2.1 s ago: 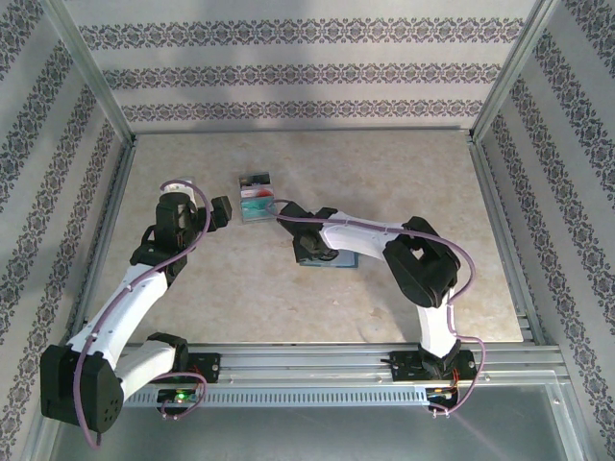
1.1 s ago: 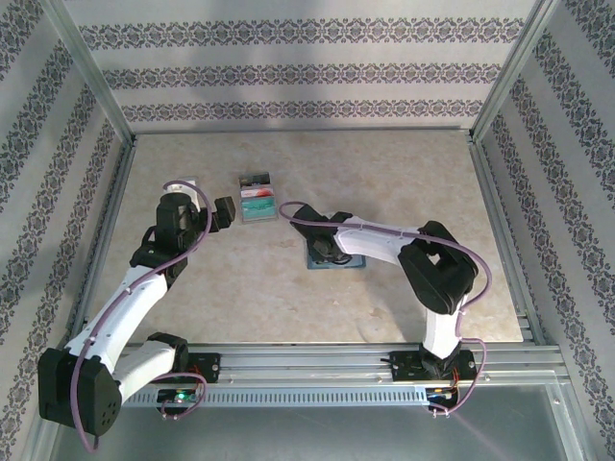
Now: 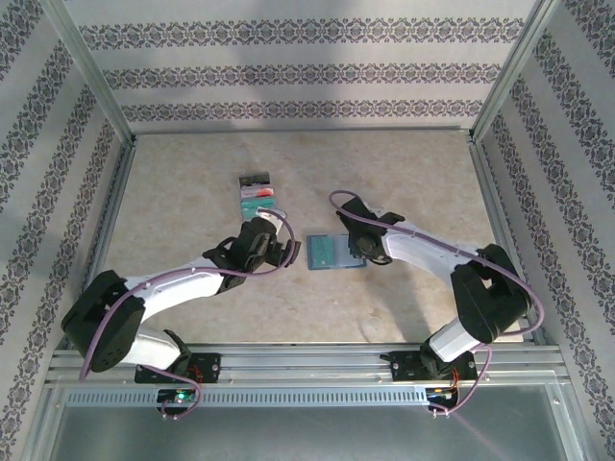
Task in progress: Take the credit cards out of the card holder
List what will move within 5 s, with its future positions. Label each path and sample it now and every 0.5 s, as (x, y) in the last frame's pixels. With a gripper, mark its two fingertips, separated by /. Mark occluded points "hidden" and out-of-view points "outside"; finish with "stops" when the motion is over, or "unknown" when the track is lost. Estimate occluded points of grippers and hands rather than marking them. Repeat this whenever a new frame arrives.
blue card holder: (336, 252) (336, 252) (335, 251) (333, 250) (331, 249) (329, 248) (327, 248) (326, 246) stops
teal credit card: (321, 252) (321, 252) (320, 251) (319, 250) (317, 249) (316, 248) (314, 248) stops
robot's left gripper: (265, 226)/(296, 238) (274, 236)/(300, 244) (274, 241)/(301, 247) (283, 240)/(305, 246) (289, 244)/(303, 250) stops
robot's right gripper: (363, 246)/(372, 246) (335, 246)/(339, 246) (327, 252)/(334, 253) (323, 250)/(330, 252) (318, 248)/(325, 250) (317, 247)/(322, 249) (314, 246)/(323, 250) (313, 245)/(320, 248) (311, 239)/(316, 243) stops

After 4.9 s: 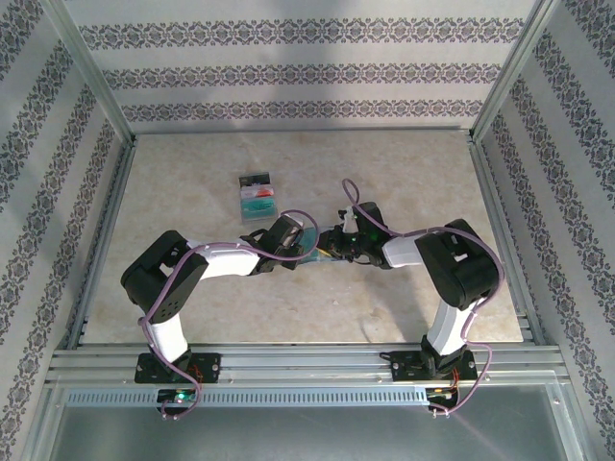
teal credit card: (310, 245) (310, 244) (311, 244) (311, 243) (312, 243) (313, 242) (314, 242) (317, 243) (320, 245) stops
robot's left gripper: (288, 244)/(300, 249) (288, 244)/(300, 249) (288, 244)/(300, 249) (288, 244)/(300, 249) (288, 244)/(300, 249) (288, 244)/(300, 249) (288, 244)/(301, 249) (300, 227)/(313, 232) (304, 234)/(316, 239) stops
robot's right gripper: (313, 243)/(315, 245) (315, 242)/(317, 243) (317, 240)/(319, 242) (321, 239)/(322, 241) (323, 238)/(325, 241) (327, 238)/(328, 241) (328, 238)/(329, 240) (327, 240)/(329, 243) stops

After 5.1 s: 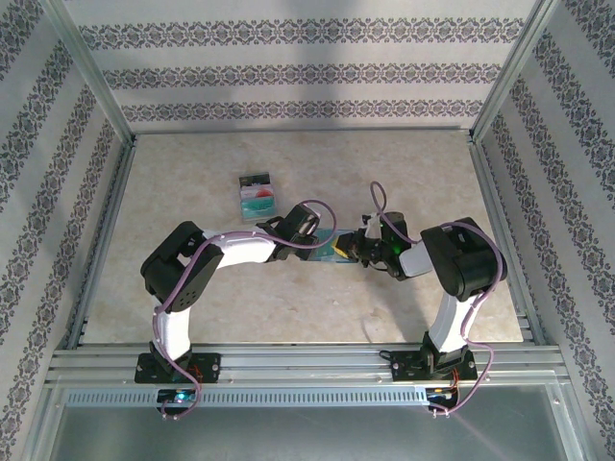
teal credit card: (326, 244) (332, 242) (337, 242) (333, 231) (323, 217) (317, 206) (309, 198) (288, 182) (273, 177) (258, 173) (250, 176)
robot's left gripper: (302, 234)/(314, 240) (292, 239)/(306, 246) (286, 222)/(308, 232) (285, 209)/(306, 216) (297, 213)/(309, 217) (308, 201)/(314, 205) (314, 203)/(315, 204) (286, 186)/(286, 186) (255, 172)/(255, 172) (248, 171)/(248, 171) (244, 177)/(244, 177)
robot's right gripper: (333, 243)/(333, 243) (339, 242)/(339, 242) (344, 243)/(344, 243) (341, 234)/(341, 234) (330, 217)/(330, 217) (326, 210)/(326, 210) (327, 207)/(327, 207) (327, 217)/(334, 217) (347, 223)/(369, 227) (359, 231)/(386, 238) (363, 230)/(391, 238)

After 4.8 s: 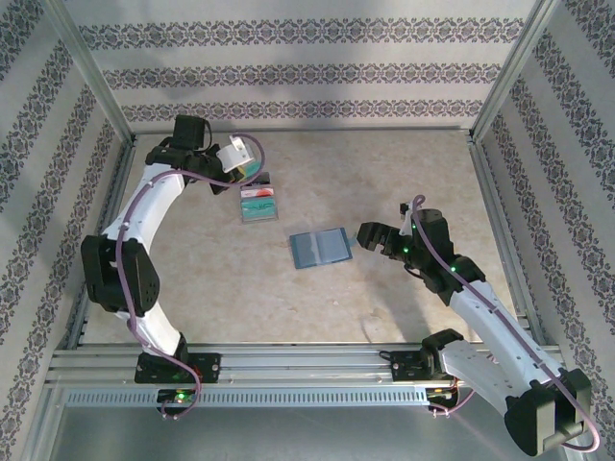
teal credit card: (249, 170) (253, 184) (257, 198) (258, 205) stops
robot's left gripper: (244, 170)/(244, 170) (247, 187)/(247, 187) (250, 198)/(250, 199) (255, 202)/(255, 202) (256, 200)/(256, 205) (258, 195)/(259, 200) (237, 163)/(250, 187) (180, 190)/(217, 198) (179, 217)/(214, 219) (185, 210)/(219, 214) (189, 214)/(221, 217)
robot's right gripper: (362, 229)/(390, 237) (364, 230)/(392, 238) (365, 231)/(393, 239) (366, 231)/(394, 240) (367, 230)/(395, 240) (368, 230)/(397, 239) (380, 228)/(411, 237) (391, 233)/(423, 242) (399, 233)/(433, 238) (405, 223)/(440, 225) (398, 215)/(432, 215)

